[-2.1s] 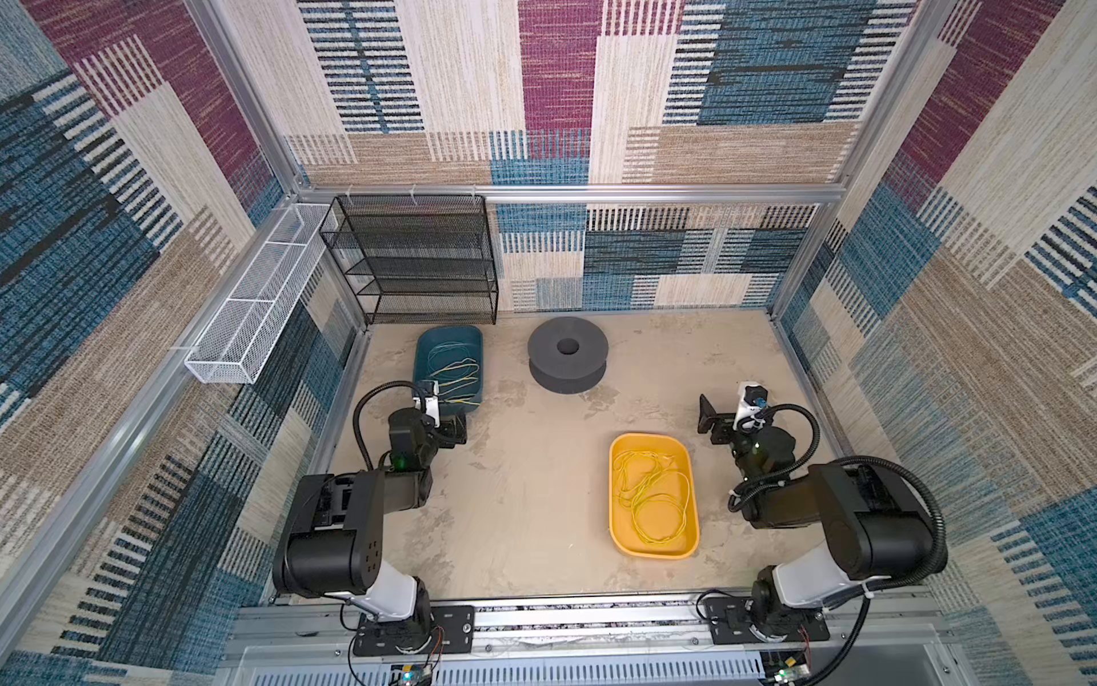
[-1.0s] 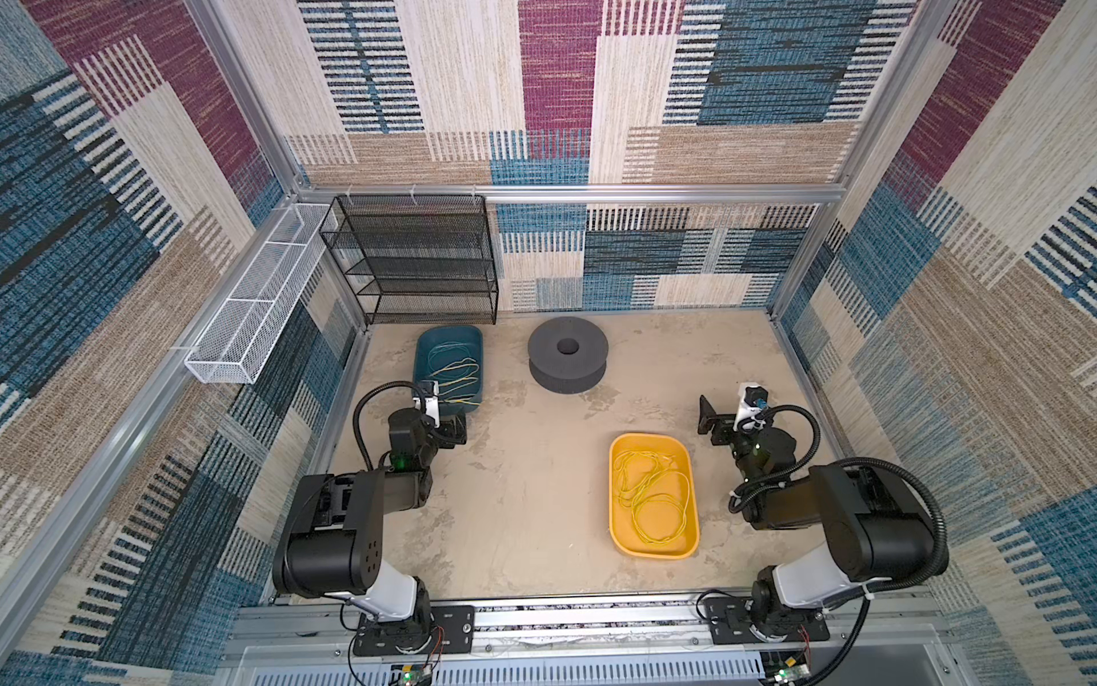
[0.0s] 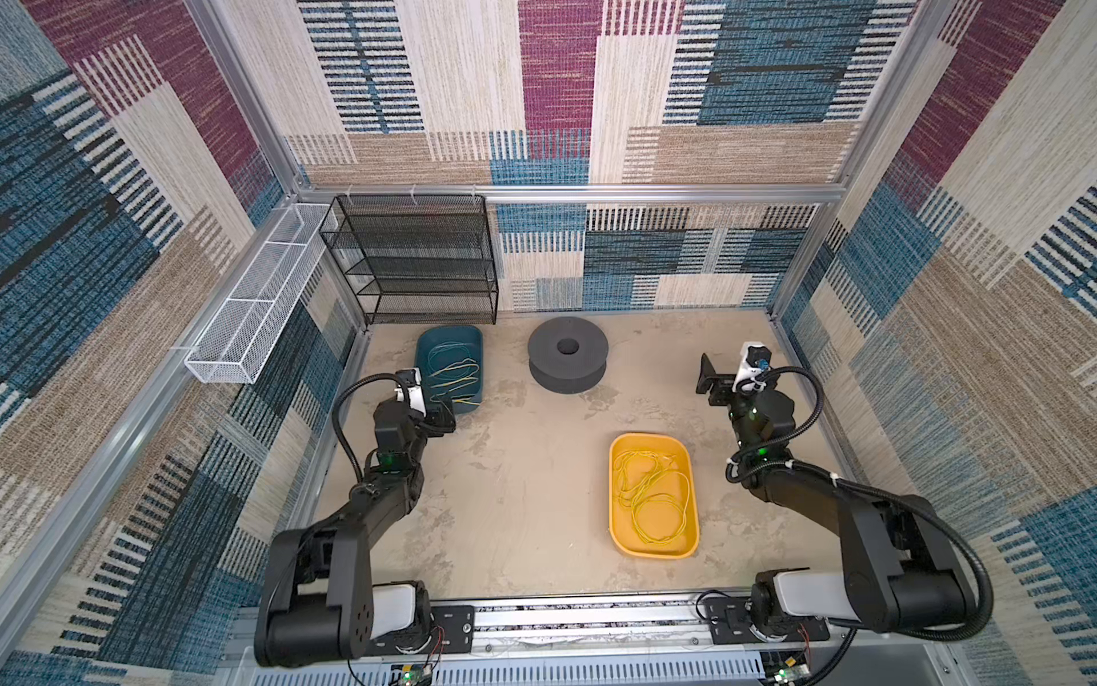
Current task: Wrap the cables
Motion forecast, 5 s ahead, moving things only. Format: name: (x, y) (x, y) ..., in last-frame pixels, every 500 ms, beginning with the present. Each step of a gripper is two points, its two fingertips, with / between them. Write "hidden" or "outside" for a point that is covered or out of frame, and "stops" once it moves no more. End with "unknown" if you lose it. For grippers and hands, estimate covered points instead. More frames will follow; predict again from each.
yellow plastic bin: (653, 496) (653, 496) (653, 496) (653, 496) (656, 492) (646, 460) (651, 390) (662, 353) stops
yellow cable: (653, 494) (653, 494) (653, 494) (653, 494) (655, 490) (639, 461) (643, 393) (654, 356) stops
robot's left gripper: (404, 397)/(448, 395) (408, 424)/(434, 403) (477, 425)/(490, 416) (508, 438)/(522, 430) (507, 442)/(522, 435) (505, 444)/(520, 437) (507, 421)/(522, 413) (511, 409)/(527, 401) (516, 405)/(531, 397) (503, 412)/(528, 401) (481, 447)/(508, 433)
robot's right gripper: (705, 356)/(750, 357) (700, 372)/(724, 381) (696, 451)/(712, 459) (688, 460)/(701, 466) (685, 453)/(694, 456) (688, 430)/(691, 431) (672, 357)/(675, 357) (687, 319)/(689, 318) (681, 317)/(692, 316) (666, 303)/(681, 306) (607, 359)/(617, 369)

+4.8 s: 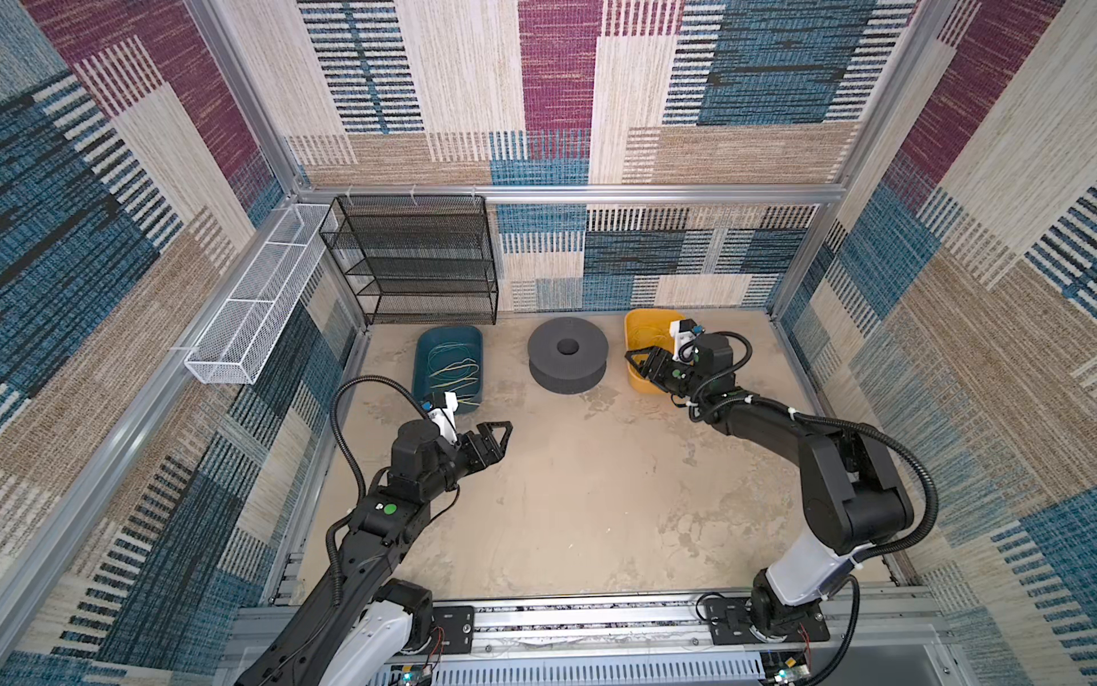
dark grey spool: (567, 353) (567, 353) (567, 353) (566, 354) (573, 386) (586, 444) (597, 468) stops
robot's left gripper: (482, 437)/(511, 425) (481, 444)/(507, 430) (479, 446)/(506, 431) (478, 444)/(506, 429) (467, 422)/(502, 406) (462, 404)/(496, 393) (466, 412)/(500, 401) (470, 409)/(504, 398) (474, 386)/(493, 384) (474, 393)/(489, 394) (491, 396)/(493, 396)
robot's right gripper: (626, 354)/(639, 363) (597, 362)/(605, 376) (584, 363)/(590, 376) (583, 362)/(583, 364) (590, 383)/(591, 384) (609, 469)/(609, 470) (639, 477)/(640, 479) (642, 490)/(643, 492) (639, 489)/(648, 496) (647, 478)/(657, 483) (647, 473)/(657, 478)

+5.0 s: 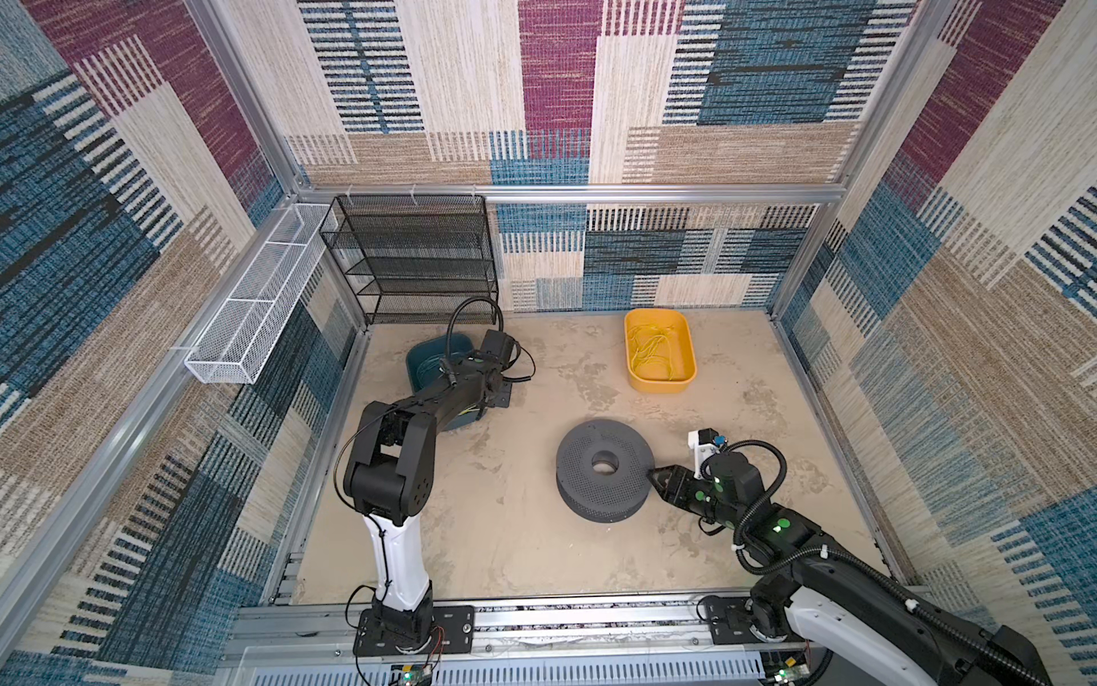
teal plastic bin: (446, 379) (531, 367) (567, 346) (578, 340) (584, 346) (586, 348) stops
robot's left gripper: (488, 395)/(490, 396) (561, 390)/(564, 391) (600, 370)/(602, 371) (612, 369)/(614, 370) (616, 353)/(632, 357) (546, 355)/(571, 357) (541, 369)/(562, 366) (564, 367)/(581, 362) (557, 366)/(577, 361) (508, 414)/(531, 410) (487, 454)/(508, 447)
robot's right gripper: (647, 474)/(657, 478) (650, 460)/(661, 464) (661, 449)/(672, 454) (665, 450)/(675, 455) (665, 453)/(675, 457) (659, 444)/(676, 450) (654, 427)/(675, 433) (654, 422)/(677, 429) (655, 413)/(678, 420) (634, 378)/(655, 387) (604, 364)/(615, 376)

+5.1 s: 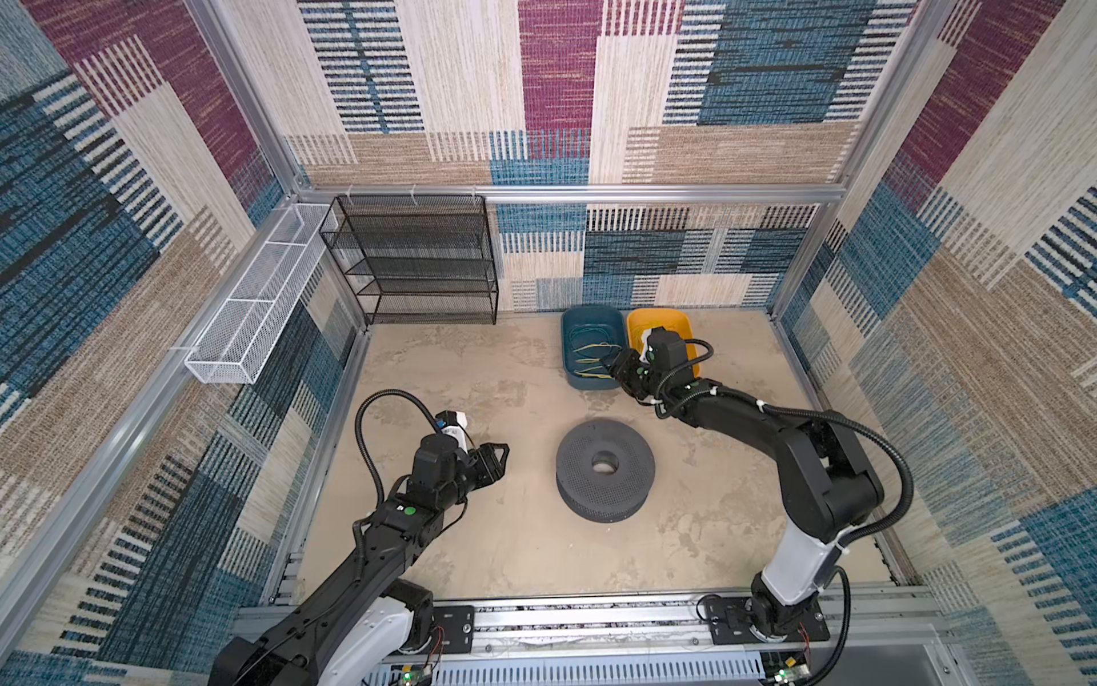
yellow cable: (596, 362) (596, 362) (596, 361) (595, 357) (593, 348) (591, 334) (591, 332) (606, 344) (628, 363) (636, 381) (633, 394)
robot's left gripper: (487, 456)/(508, 448) (487, 453)/(507, 444) (487, 451)/(507, 443) (487, 447)/(507, 439) (487, 445)/(507, 436) (486, 437)/(506, 428) (485, 436)/(505, 428) (490, 434)/(511, 425) (511, 429)/(528, 422) (568, 418)/(588, 420) (601, 405)/(621, 410)
robot's right gripper: (602, 359)/(613, 371) (606, 350)/(616, 363) (606, 352)/(612, 363) (603, 347)/(604, 349) (601, 340)/(602, 341) (603, 329)/(603, 329) (600, 329)/(601, 330) (611, 344)/(612, 344) (643, 372)/(644, 372) (651, 401)/(651, 401) (643, 411)/(643, 411)

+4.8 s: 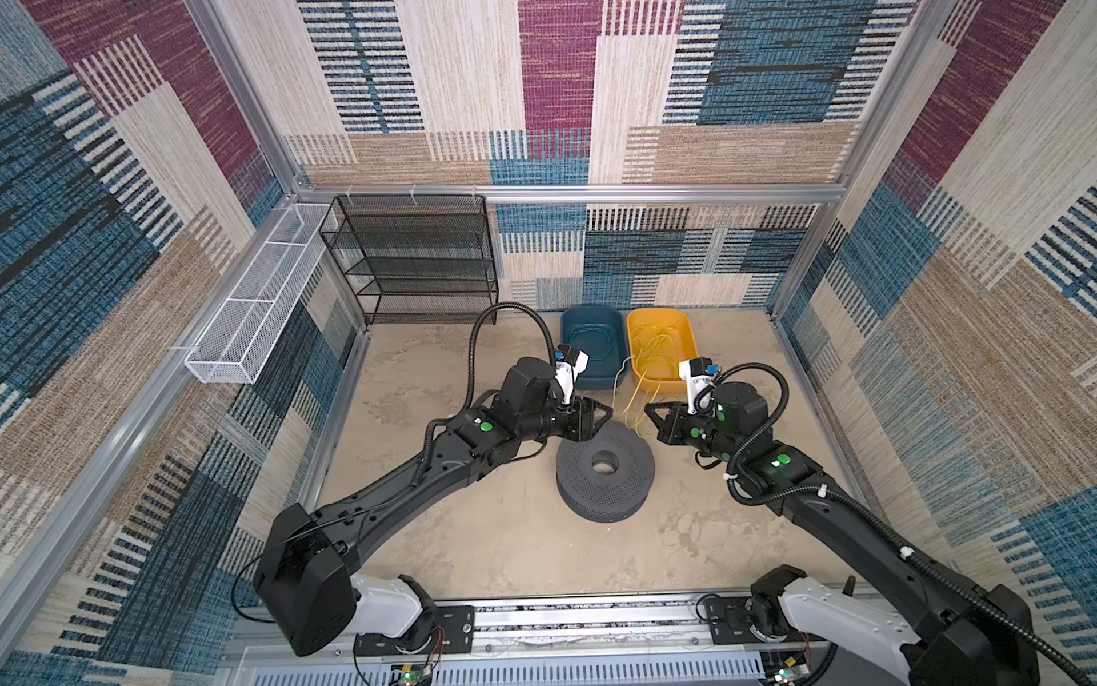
yellow cable: (634, 391) (631, 401) (628, 412) (624, 421) (612, 420) (595, 406) (584, 405) stops
robot's left gripper: (593, 409)/(613, 413) (610, 404)/(629, 409) (612, 408)/(627, 411) (613, 410)/(620, 412) (602, 413)/(603, 413) (569, 399)/(570, 399) (557, 400)/(558, 400) stops
robot's right gripper: (646, 408)/(646, 408) (636, 417)/(636, 417) (630, 421)/(630, 421) (628, 423)/(629, 423) (623, 417)/(630, 417) (638, 400)/(649, 400) (619, 414)/(628, 415) (614, 413)/(622, 414) (610, 412)/(617, 413) (609, 410)/(613, 411) (613, 402)/(614, 402)

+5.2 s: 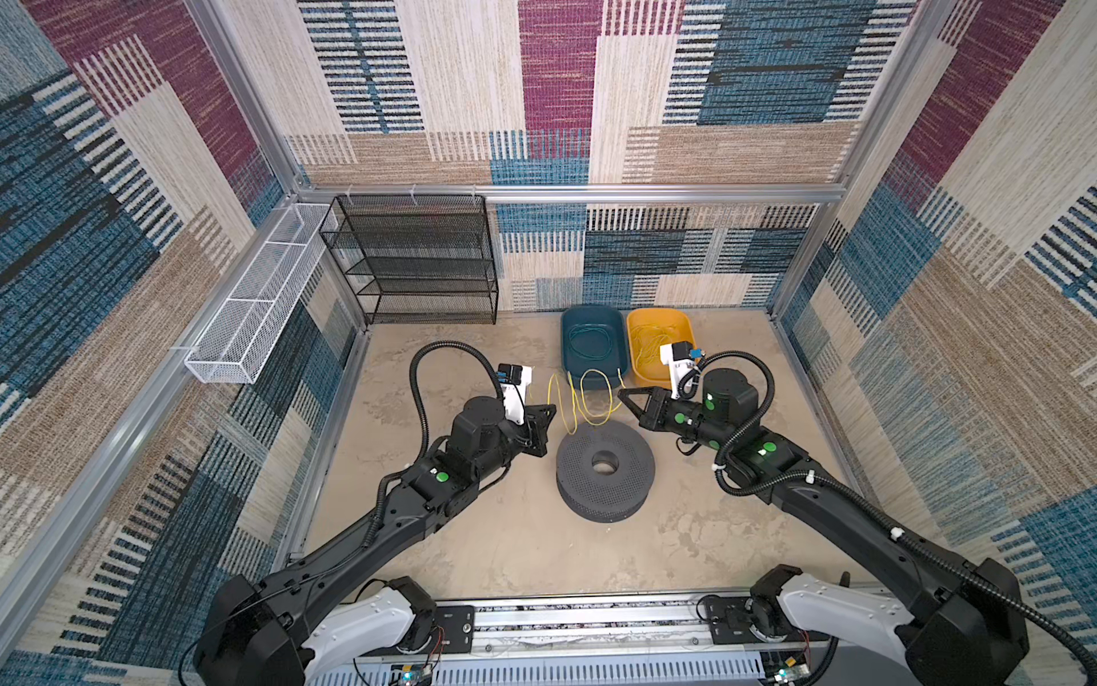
yellow cable: (586, 400) (596, 377) (600, 364) (597, 363) (594, 370) (585, 386) (592, 385) (593, 394) (593, 398) (595, 391) (600, 381)
robot's left gripper: (554, 409)/(555, 409) (541, 421)/(542, 421) (483, 433)/(484, 432) (436, 446)/(437, 445) (473, 436)/(474, 435) (458, 445)/(484, 432) (522, 385)/(554, 387) (614, 378)/(639, 387) (633, 375)/(642, 379) (623, 392)/(624, 393) (589, 429)/(590, 429)
robot's right gripper: (619, 393)/(620, 394) (667, 352)/(668, 352) (724, 317)/(725, 318) (770, 312)/(771, 313) (735, 329)/(735, 330) (689, 341)/(690, 342) (673, 343)/(674, 343) (671, 345)/(671, 346) (667, 347)/(668, 347) (675, 325)/(676, 325) (696, 275)/(697, 276)

